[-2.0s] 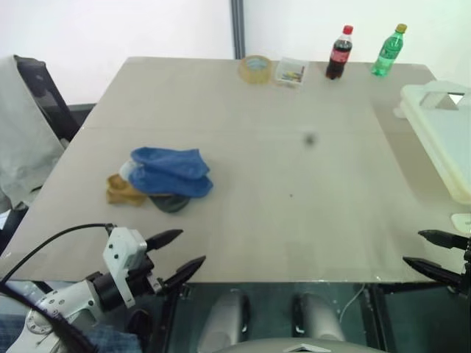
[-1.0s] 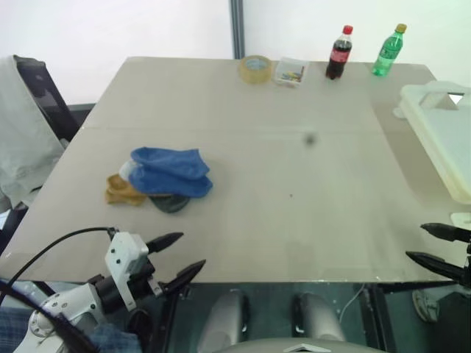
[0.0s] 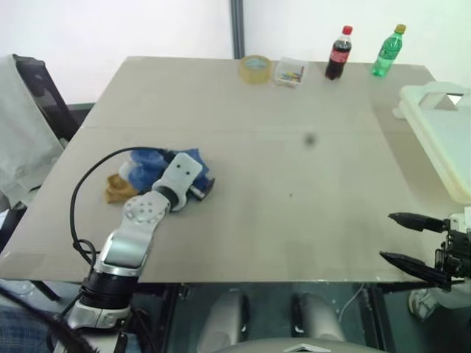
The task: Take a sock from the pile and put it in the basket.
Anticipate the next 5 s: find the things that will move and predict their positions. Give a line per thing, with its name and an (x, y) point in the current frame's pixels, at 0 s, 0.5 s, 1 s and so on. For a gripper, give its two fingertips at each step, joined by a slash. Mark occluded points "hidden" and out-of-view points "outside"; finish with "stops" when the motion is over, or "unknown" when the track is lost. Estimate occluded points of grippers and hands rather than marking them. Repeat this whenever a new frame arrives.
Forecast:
blue sock: (171, 162) (174, 160) (210, 163) (249, 168) (219, 161) (187, 159) (183, 157) (188, 156) (227, 158) (274, 176) (285, 181)
blue sock: (171, 181) (171, 178) (204, 180) (242, 183) (215, 175) (188, 168) (186, 167) (189, 167) (197, 166) stops
light grey sock: (160, 165) (160, 165) (160, 165) (160, 165) (155, 165) (143, 166) stops
mustard yellow sock: (141, 188) (141, 188) (141, 188) (141, 188) (137, 189) (127, 191) (125, 191) (126, 191) stops
dark grey sock: (166, 189) (166, 189) (166, 188) (168, 187) (163, 187) (154, 186) stops
left gripper: (169, 154)/(205, 179) (182, 165)/(193, 173) (223, 172)/(231, 176) (254, 175)/(266, 182) (209, 165)/(223, 176) (183, 160)/(197, 170) (182, 154)/(197, 163) (188, 150)/(197, 156) (229, 157)/(235, 161) (288, 183)/(297, 189) (290, 174)/(304, 184)
right gripper: (389, 215)/(379, 253) (390, 216)/(379, 252) (389, 213)/(379, 249) (389, 212)/(377, 248) (388, 213)/(376, 249) (387, 212)/(375, 247) (386, 215)/(373, 250) (383, 215)/(371, 250) (382, 213)/(370, 248) (380, 210)/(368, 244) (363, 204)/(350, 236)

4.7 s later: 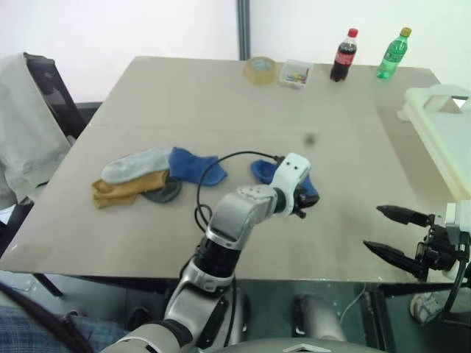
blue sock: (284, 180) (286, 182) (286, 182) (282, 185) (291, 200) (302, 209) (303, 210) stops
blue sock: (197, 166) (197, 166) (196, 166) (193, 167) (193, 168) (194, 168) (194, 168) (194, 168) (194, 168) (207, 165) (236, 159)
left gripper: (304, 188)/(319, 198) (280, 164)/(294, 174) (262, 153)/(274, 163) (255, 168)/(264, 175) (258, 199)/(263, 201) (267, 210)/(271, 212) (263, 195)/(275, 207) (238, 181)/(255, 197) (207, 169)/(229, 185) (219, 167)/(229, 175) (245, 159)/(251, 163)
right gripper: (376, 207)/(363, 241) (354, 201)/(341, 232) (333, 196)/(319, 216) (320, 196)/(309, 200) (331, 205)/(327, 207) (344, 216)/(332, 222) (349, 208)/(337, 223) (350, 203)/(339, 220) (350, 200)/(341, 218) (348, 195)/(338, 214) (346, 193)/(337, 214)

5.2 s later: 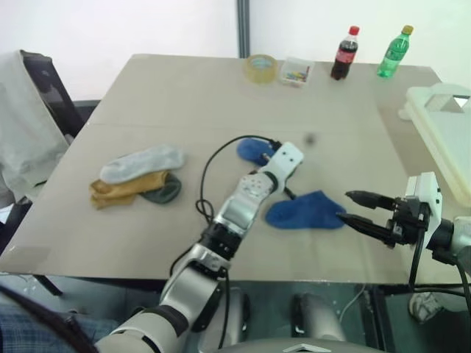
blue sock: (306, 211) (314, 216) (317, 218) (316, 218) (313, 217) (310, 216) (310, 217) (312, 217) (313, 216) (302, 206) (288, 189)
blue sock: (267, 156) (277, 158) (280, 159) (280, 159) (278, 160) (277, 162) (288, 178) (307, 205) (316, 212) (304, 202) (289, 186)
light grey sock: (142, 163) (142, 163) (142, 163) (140, 164) (136, 166) (132, 169) (133, 168) (135, 167) stops
mustard yellow sock: (127, 189) (127, 189) (127, 189) (126, 190) (121, 192) (117, 194) (118, 193) stops
dark grey sock: (155, 185) (155, 185) (155, 185) (154, 185) (150, 187) (146, 188) (147, 188) stops
left gripper: (276, 157)/(282, 162) (290, 153)/(311, 172) (289, 136)/(310, 154) (256, 122)/(270, 130) (253, 136)/(262, 141) (250, 149)/(254, 152) (258, 171)/(261, 175) (272, 204)/(275, 208) (277, 213)/(280, 216) (268, 200)/(271, 203) (253, 185)/(257, 188)
right gripper: (345, 193)/(336, 214) (367, 192)/(355, 210) (359, 180)/(344, 191) (334, 172)/(320, 176) (322, 170)/(313, 174) (310, 169)/(305, 172) (321, 180)/(318, 183) (343, 202)/(339, 205) (354, 213)/(351, 216) (340, 210)/(336, 213) (325, 190)/(321, 193)

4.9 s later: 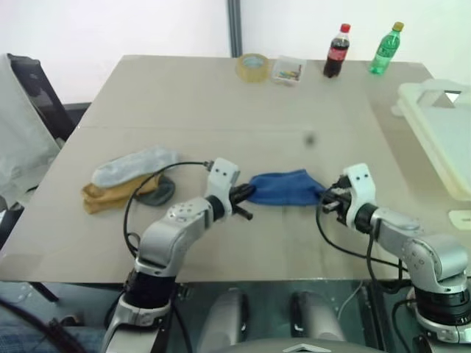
blue sock: (288, 190) (291, 187) (289, 185) (287, 185) (284, 185) (283, 184) (287, 184) (297, 182) (303, 182) (305, 183) (309, 183)
blue sock: (288, 187) (292, 184) (290, 183) (288, 183) (284, 183) (283, 182) (287, 183) (297, 180) (303, 179) (305, 181) (309, 181)
left gripper: (252, 185)/(256, 188) (257, 182)/(261, 185) (256, 179)/(261, 182) (252, 176)/(263, 180) (246, 174)/(267, 182) (257, 182)/(261, 185) (275, 177)/(278, 181) (286, 165)/(289, 169) (301, 156)/(304, 158) (304, 158)/(307, 160) (306, 161)/(309, 164)
right gripper: (324, 192)/(320, 195) (328, 182)/(324, 185) (313, 174)/(309, 177) (294, 171)/(298, 171) (286, 171)/(322, 166) (285, 169)/(317, 162) (285, 171)/(316, 163) (286, 170)/(317, 162) (288, 170)/(318, 158) (293, 174)/(319, 159) (298, 176)/(321, 157)

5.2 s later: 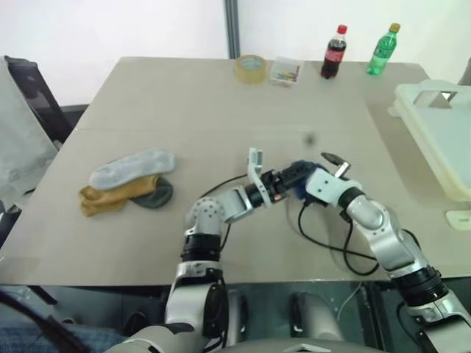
blue sock: (312, 182) (325, 175) (313, 180) (318, 183) (322, 185) (323, 186) (320, 185) (315, 185) (329, 179) (401, 152) (465, 133)
blue sock: (312, 179) (325, 173) (313, 178) (318, 182) (322, 184) (323, 185) (320, 184) (315, 184) (329, 179) (401, 152) (465, 132)
left gripper: (309, 163)/(312, 166) (310, 164)/(312, 168) (308, 164)/(311, 168) (314, 173)/(316, 178) (316, 179)/(319, 183) (317, 185)/(320, 189) (316, 186)/(319, 190) (315, 185)/(316, 190) (282, 175)/(297, 196) (313, 136)/(333, 163) (345, 137)/(362, 168)
right gripper: (301, 176)/(321, 153) (316, 176)/(346, 156) (308, 184)/(333, 168) (320, 192)/(338, 168) (330, 194)/(345, 177) (329, 187)/(330, 186) (320, 179)/(316, 184) (322, 183)/(319, 188) (335, 179)/(331, 182) (392, 157)/(388, 161) outside

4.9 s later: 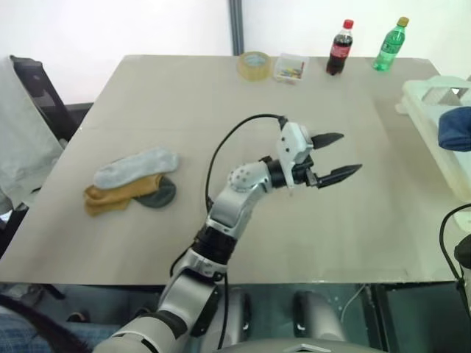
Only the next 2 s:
blue sock: (464, 129) (470, 146) (470, 146) (464, 143) (465, 144)
blue sock: (464, 129) (470, 145) (470, 145) (464, 142) (465, 143)
left gripper: (344, 135)/(362, 165) (345, 146)/(361, 176) (339, 143)/(355, 173) (273, 144)/(290, 166) (205, 185)/(228, 199)
right gripper: outside outside outside (419, 146)/(390, 143) (385, 188)/(362, 203)

